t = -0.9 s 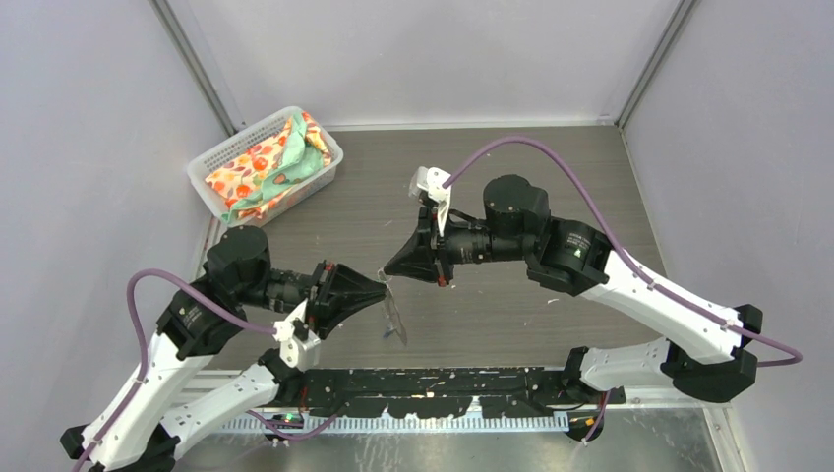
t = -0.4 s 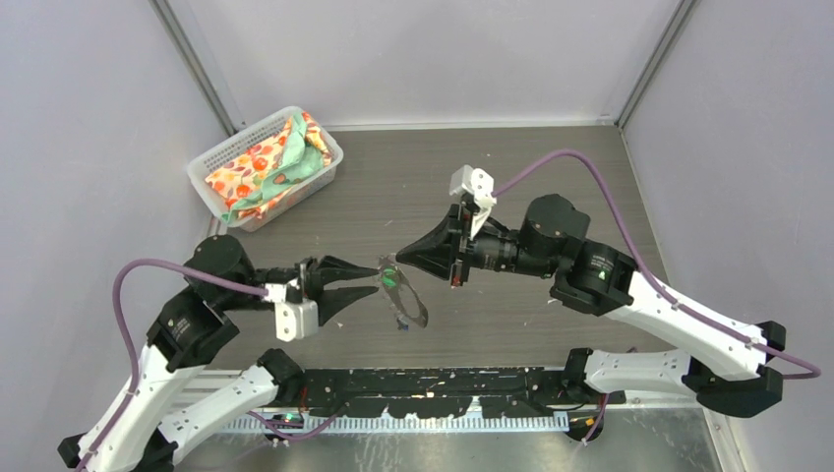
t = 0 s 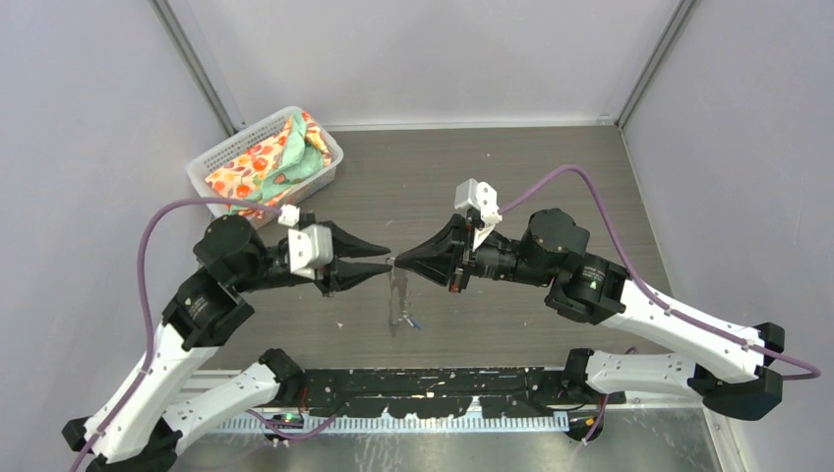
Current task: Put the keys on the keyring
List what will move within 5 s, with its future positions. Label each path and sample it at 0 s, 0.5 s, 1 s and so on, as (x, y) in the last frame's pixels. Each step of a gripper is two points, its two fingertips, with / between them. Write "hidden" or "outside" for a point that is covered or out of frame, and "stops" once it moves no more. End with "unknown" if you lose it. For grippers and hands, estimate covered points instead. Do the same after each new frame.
large metal keyring plate: (397, 300) (409, 297) (402, 295) (409, 301) (409, 301) (417, 309) (394, 302) (408, 301) (409, 306) (395, 333) (385, 334)
key with green tag: hidden (395, 279) (394, 279) (395, 282) (396, 282) (406, 284) (395, 278) hidden (403, 282) (365, 335) (345, 347)
key with blue tag: (412, 322) (418, 322) (386, 311) (409, 326) (421, 316) hidden (380, 315) (441, 322) (424, 313) (433, 310) hidden
robot's left gripper: (392, 252)/(393, 264) (398, 265)/(398, 266) (398, 268)/(398, 269) (398, 270)/(398, 271) (397, 270)/(397, 270) (394, 252)/(394, 275) (402, 256)/(402, 265) (399, 263)/(399, 264) (401, 264)/(401, 264) (400, 267)/(400, 267) (348, 223)/(350, 226)
robot's right gripper: (396, 259)/(396, 259) (400, 264)/(403, 255) (400, 268)/(403, 243) (403, 276)/(404, 259) (398, 269)/(398, 269) (414, 273)/(414, 273) (404, 268)/(404, 268) (405, 264)/(405, 264) (405, 266)/(406, 259) (416, 269)/(419, 251) (407, 332)/(416, 302)

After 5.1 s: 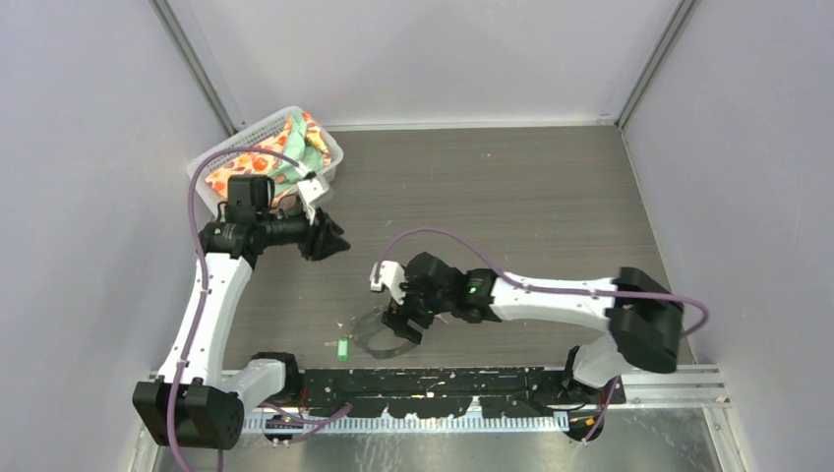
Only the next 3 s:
large metal keyring plate: (383, 334) (390, 314) (413, 271) (431, 261) stops
key with green tag: (341, 348) (349, 332) (373, 280) (390, 262) stops
robot's left gripper: (343, 232)/(350, 245) (337, 262)/(342, 284) (331, 248)/(341, 282) (315, 209)/(342, 228) (310, 250)/(340, 261) (303, 239)/(335, 246) (298, 224)/(331, 229)
robot's right gripper: (397, 333)/(406, 302) (391, 311)/(403, 288) (436, 264)/(458, 250) (488, 206)/(525, 201) (585, 218)/(619, 238) (554, 234)/(588, 247) (557, 218)/(590, 231)

